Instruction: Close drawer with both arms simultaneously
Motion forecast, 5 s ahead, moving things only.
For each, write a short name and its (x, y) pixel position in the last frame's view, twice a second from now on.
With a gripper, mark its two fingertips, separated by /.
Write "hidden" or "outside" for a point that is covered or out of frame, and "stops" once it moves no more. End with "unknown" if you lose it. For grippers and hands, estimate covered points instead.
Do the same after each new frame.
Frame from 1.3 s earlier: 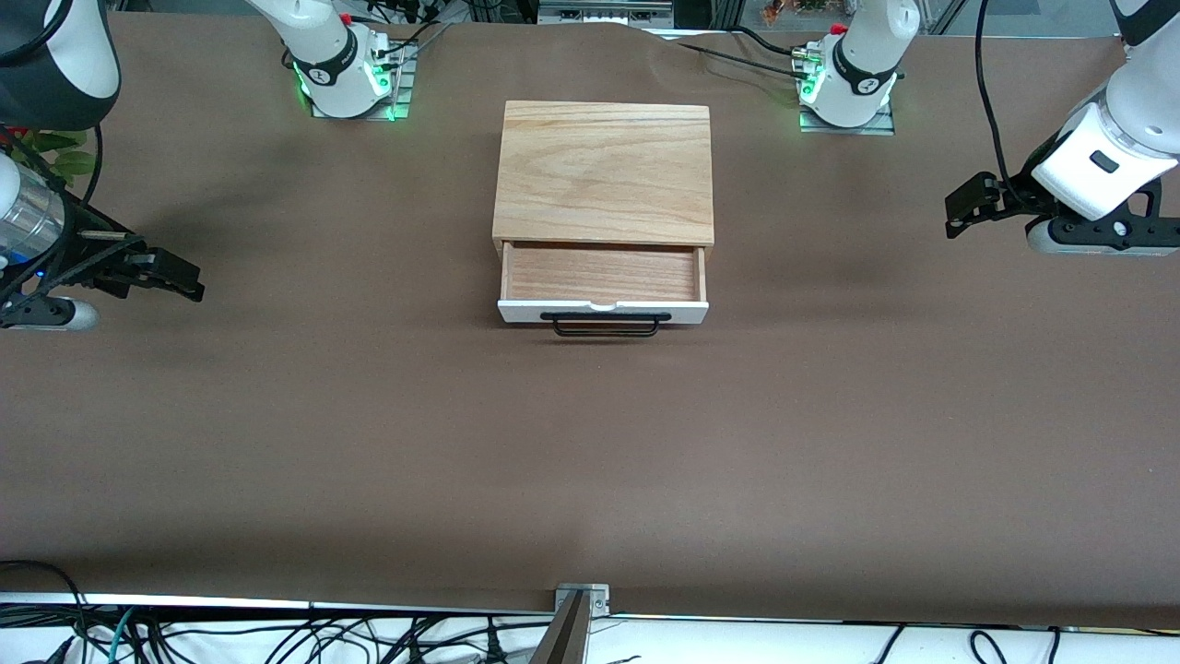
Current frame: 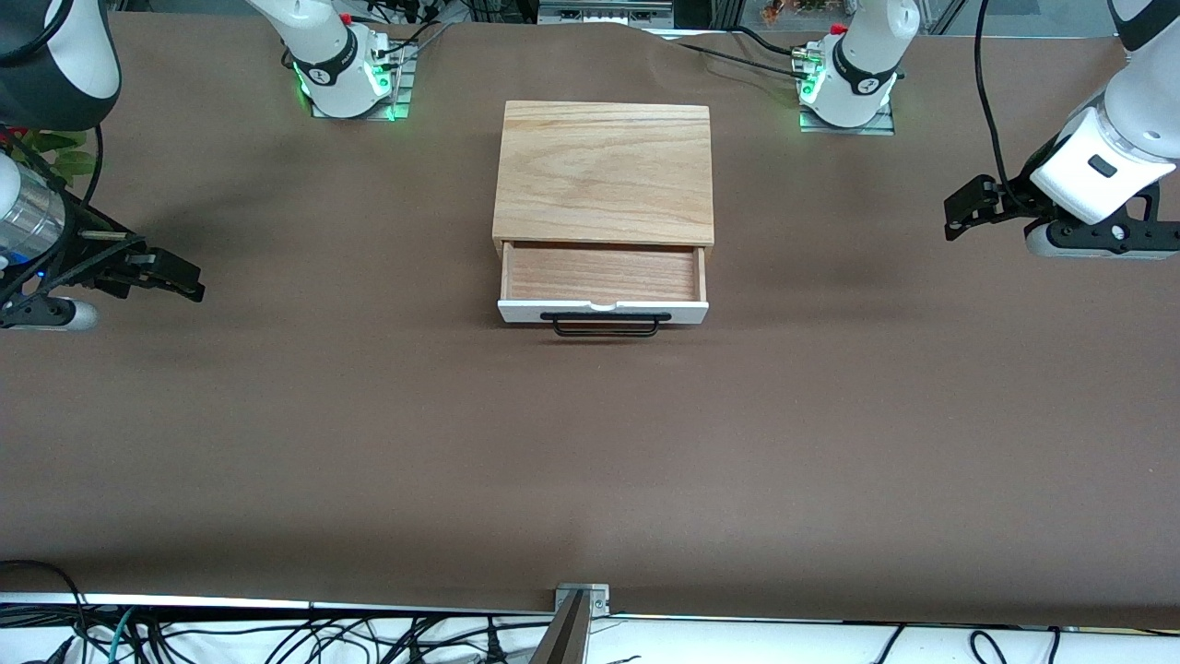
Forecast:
robot's left gripper: (948, 233)/(1021, 235) (948, 234)/(1021, 236) (948, 234)/(1021, 236) (949, 234)/(1023, 236) (946, 234)/(1020, 237) (873, 247)/(940, 256) (764, 309)/(822, 323) (696, 338)/(746, 350) (671, 328)/(719, 341) (668, 314)/(715, 326) (669, 310)/(716, 322)
robot's right gripper: (131, 292)/(199, 295) (131, 292)/(199, 295) (131, 292)/(199, 295) (131, 292)/(199, 295) (137, 294)/(204, 297) (197, 317)/(258, 316) (347, 362)/(404, 352) (437, 371)/(488, 358) (484, 366)/(533, 351) (511, 352)/(558, 336) (522, 334)/(568, 318)

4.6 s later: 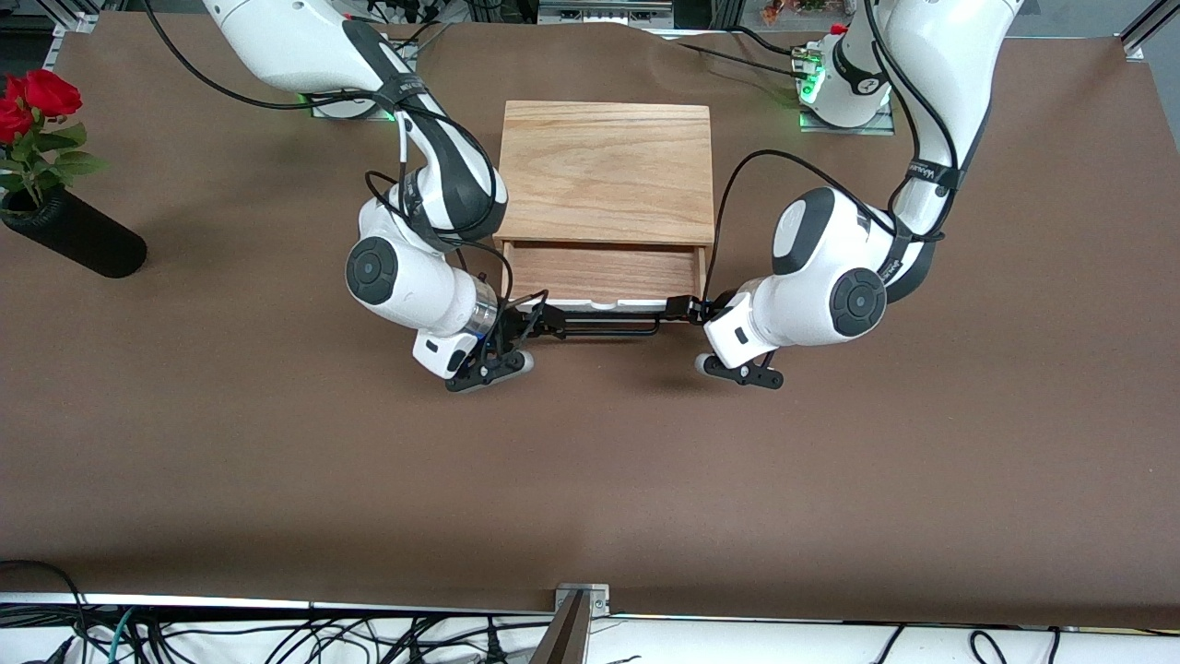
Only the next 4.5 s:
white-fronted wooden drawer: (603, 256) (603, 247) (603, 230) (603, 218) (603, 207) stops
robot's left gripper: (668, 314)/(716, 326) (669, 306)/(716, 319) (672, 290)/(719, 302) (677, 268)/(723, 282) (681, 255)/(727, 268) (684, 258)/(730, 270) (742, 291)/(795, 306) (866, 303)/(936, 315) (951, 278)/(1032, 282) (958, 261)/(1034, 264)
robot's right gripper: (514, 350)/(561, 334) (523, 331)/(568, 314) (526, 315)/(571, 297) (526, 292)/(571, 273) (525, 279)/(569, 259) (523, 278)/(567, 259) (492, 320)/(541, 297) (357, 374)/(413, 362) (240, 383)/(305, 377) (116, 344)/(192, 344)

